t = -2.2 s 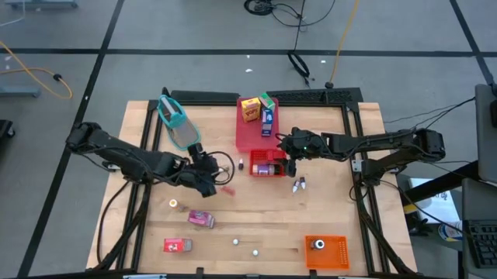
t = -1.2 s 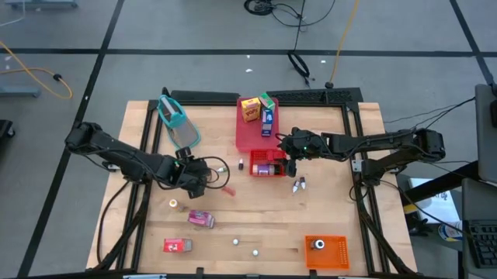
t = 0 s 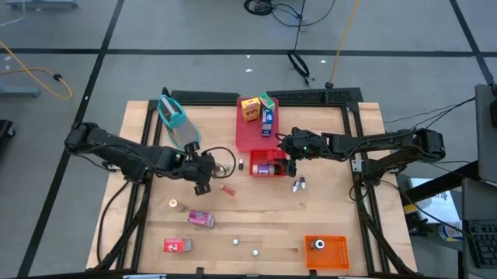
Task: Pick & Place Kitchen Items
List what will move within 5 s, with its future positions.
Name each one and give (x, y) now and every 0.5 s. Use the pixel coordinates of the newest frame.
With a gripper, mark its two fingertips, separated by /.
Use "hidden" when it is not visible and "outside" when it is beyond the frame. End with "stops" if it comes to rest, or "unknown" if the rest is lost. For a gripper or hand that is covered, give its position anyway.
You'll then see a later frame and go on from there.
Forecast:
brown and cream wedge-shaped item: (218, 170) (232, 164) (245, 158) (254, 155) (255, 155) (256, 156) stops
robot's left gripper: (212, 167)/(212, 167) (230, 157)/(230, 157) (244, 154)/(244, 154) (251, 152)/(251, 152) (252, 149)/(252, 149) (254, 153)/(254, 153) (255, 148)/(257, 154) (250, 150)/(252, 158) (246, 154)/(247, 163) stops
robot's right gripper: (274, 157)/(277, 146) (274, 157)/(277, 146) (274, 157)/(277, 146) (273, 157)/(276, 145) (273, 157)/(276, 145) (273, 157)/(276, 145) (273, 157)/(276, 145) (280, 168)/(283, 157) (296, 179)/(300, 169) (303, 179)/(308, 172) (301, 181)/(306, 175)

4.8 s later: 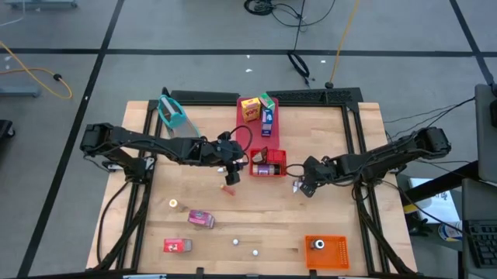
small dark blue bottle with white cap: hidden hidden hidden hidden hidden hidden hidden (311, 177) (311, 178) (310, 181) (311, 188)
robot's right gripper: (303, 181)/(309, 175) (296, 181)/(301, 175) (297, 180)/(302, 175) (300, 179)/(302, 178) (297, 179)/(298, 177) (302, 177)/(304, 174) (314, 182)/(316, 178) (311, 184)/(315, 178) (308, 182)/(313, 177) (310, 179)/(311, 178) (310, 191)/(311, 190)

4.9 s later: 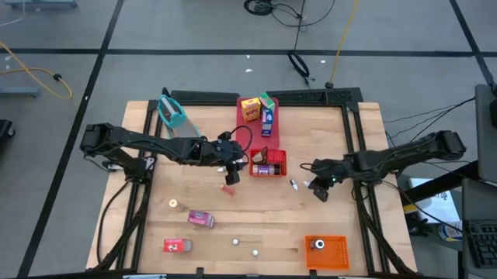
small dark blue bottle with white cap: (309, 184) (318, 206) (327, 228) (331, 241) (329, 247) (329, 251) (333, 254) stops
robot's right gripper: (309, 187)/(310, 186) (318, 213)/(317, 212) (329, 233)/(328, 231) (332, 245)/(331, 243) (332, 250)/(330, 247) (331, 250)/(328, 244) (325, 238)/(324, 234) (305, 203)/(305, 199) (298, 189)/(301, 182) (292, 186)/(296, 179) (290, 187)/(294, 180)

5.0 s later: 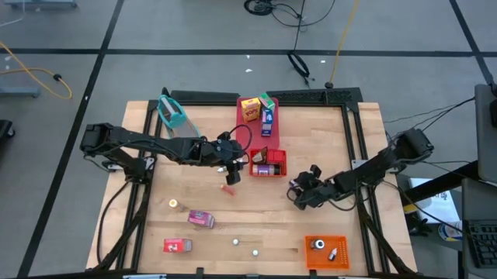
small purple bottle with white cap: (294, 184) (294, 184) (296, 191) (300, 205) (311, 219) (324, 234) (328, 238) (329, 239) (331, 239) (326, 246) (326, 244)
robot's left gripper: (246, 154)/(248, 162) (246, 154)/(248, 162) (246, 154)/(248, 162) (246, 154)/(248, 162) (246, 154)/(248, 162) (246, 154)/(248, 162) (246, 154)/(248, 162) (246, 154)/(248, 162) (246, 154)/(248, 162) (246, 154)/(248, 162) (233, 157)/(235, 165)
robot's right gripper: (290, 187)/(294, 180) (292, 186)/(294, 182) (293, 190)/(294, 187) (297, 206)/(297, 203) (313, 227)/(311, 224) (326, 241)/(324, 238) (330, 244)/(328, 241) (333, 247)/(331, 243) (331, 245)/(329, 240) (330, 244)/(327, 238) (318, 232)/(316, 225)

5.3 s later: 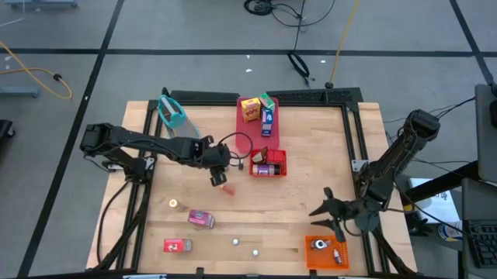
small green bottle with white cap: (223, 169) (223, 169) (223, 169) (223, 169) (223, 169) (226, 170) (234, 171) (248, 165) (254, 164) (262, 168) (268, 170)
robot's left gripper: (222, 158)/(225, 166) (219, 163)/(222, 171) (218, 167)/(221, 174) (219, 166)/(222, 172) (220, 166)/(222, 172) (222, 171)/(223, 172) (231, 174)/(231, 175) (247, 166)/(247, 168) (251, 164)/(252, 166) (263, 169)/(263, 171) (268, 170)/(268, 172)
robot's right gripper: (310, 223)/(309, 216) (299, 204)/(299, 197) (294, 194)/(295, 186) (294, 192)/(294, 185) (294, 192)/(294, 185) (294, 192)/(294, 185) (292, 188)/(293, 181) (285, 182)/(286, 174) (281, 174)/(281, 165) (275, 173)/(276, 164) (271, 172)/(272, 163)

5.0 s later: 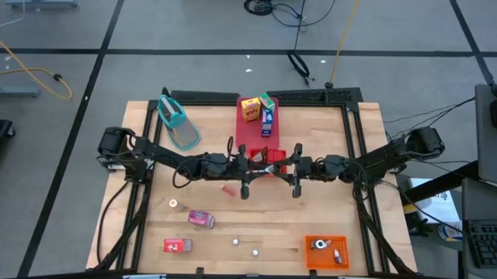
small green bottle with white cap: (268, 170) (268, 170) (268, 170) (275, 171) (300, 208) (322, 234) (331, 243) (332, 245) (331, 250) (329, 258) (329, 257)
robot's left gripper: (268, 170)/(268, 172) (267, 169)/(268, 172) (267, 170)/(267, 173) (264, 166)/(264, 169) (255, 163)/(256, 166) (256, 163)/(256, 166) (260, 155)/(261, 157) stops
robot's right gripper: (271, 172)/(272, 163) (270, 171)/(271, 164) (269, 170)/(269, 168) (275, 173)/(275, 170) (300, 208)/(299, 206) (325, 239)/(323, 236) (334, 245)/(332, 243) (333, 245)/(332, 243) (332, 246)/(330, 240) (331, 243)/(328, 238) (318, 221)/(316, 216)

